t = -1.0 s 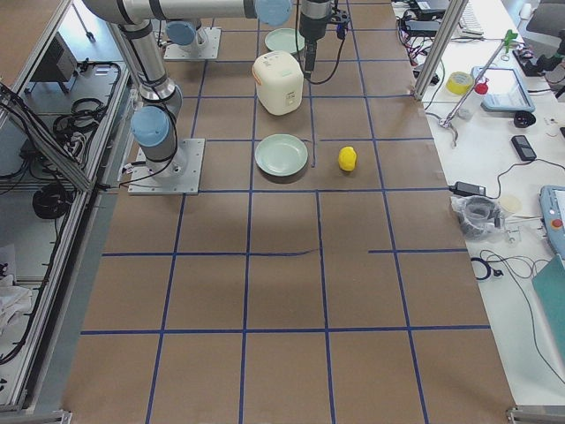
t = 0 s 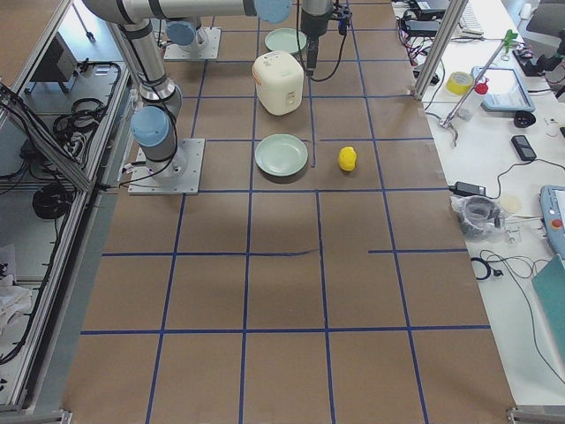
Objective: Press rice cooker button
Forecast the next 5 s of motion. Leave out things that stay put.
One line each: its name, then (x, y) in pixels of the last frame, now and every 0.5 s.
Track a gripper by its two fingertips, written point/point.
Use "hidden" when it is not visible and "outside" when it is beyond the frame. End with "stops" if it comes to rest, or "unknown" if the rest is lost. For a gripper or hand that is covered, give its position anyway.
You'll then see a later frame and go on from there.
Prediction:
robot gripper: (309, 75)/(311, 75) (309, 74)/(311, 74) (310, 74)/(311, 74) (309, 71)/(311, 71) (307, 65)/(309, 65) (304, 62)/(306, 62) (299, 64)/(301, 64) (293, 66)/(295, 66) (291, 68)/(292, 68) stops

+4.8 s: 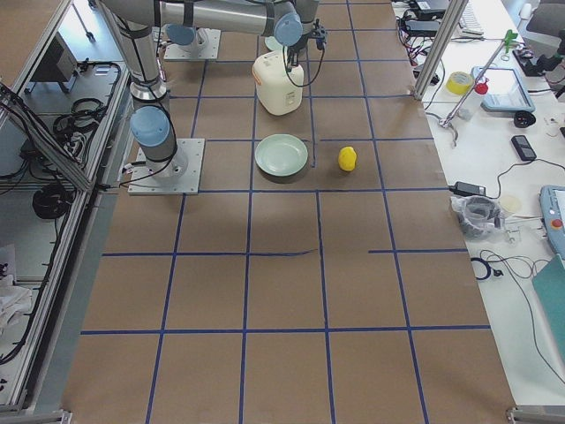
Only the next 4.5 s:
white rice cooker: (278, 83) (278, 83) (278, 83) (278, 83) (278, 81) (278, 76) (277, 71) stops
robot gripper: (289, 72)/(290, 72) (288, 73)/(290, 73) (288, 74)/(290, 74) (292, 69)/(294, 69) (297, 63)/(298, 63) (304, 61)/(305, 61) (308, 68)/(309, 68) stops

